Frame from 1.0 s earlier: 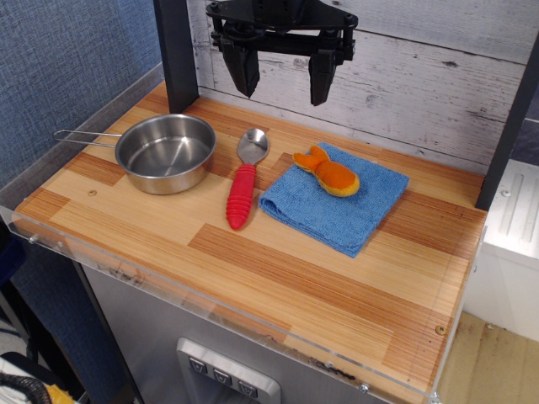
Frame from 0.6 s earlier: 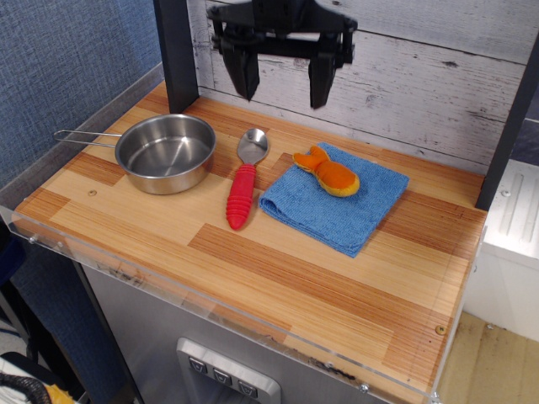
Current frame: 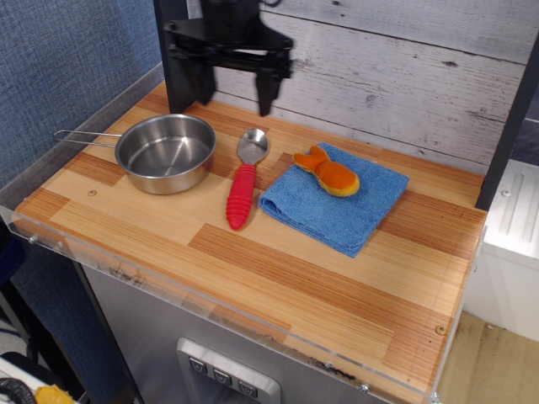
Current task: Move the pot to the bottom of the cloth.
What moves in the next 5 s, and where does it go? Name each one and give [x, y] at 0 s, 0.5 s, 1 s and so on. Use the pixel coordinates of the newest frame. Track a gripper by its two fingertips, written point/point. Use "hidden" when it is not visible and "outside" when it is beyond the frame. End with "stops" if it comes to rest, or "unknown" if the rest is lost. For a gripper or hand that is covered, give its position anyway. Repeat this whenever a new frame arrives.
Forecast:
silver metal pot with wire handle: [163, 153] [162, 153] [161, 154] [156, 154] [140, 159] [134, 151] [162, 120] [228, 142] [283, 189] [312, 238] [332, 270]
black robot gripper: [205, 105]/[264, 115] [173, 126]/[228, 139] [157, 167]/[209, 179] [173, 171]/[202, 182] [179, 173]/[192, 178] [175, 159]/[187, 164] [200, 121]/[213, 126] [269, 152]/[283, 158] [327, 211]/[342, 219] [353, 274]/[368, 283] [371, 313]/[385, 323]

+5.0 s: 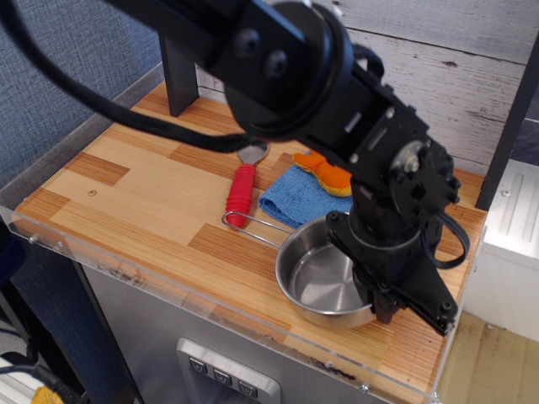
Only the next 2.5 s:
black robot gripper: [371, 313]/[385, 323] [367, 319]/[387, 336] [339, 315]/[387, 352] [328, 251]/[391, 292] [291, 162]/[365, 191] [283, 134]/[360, 159]

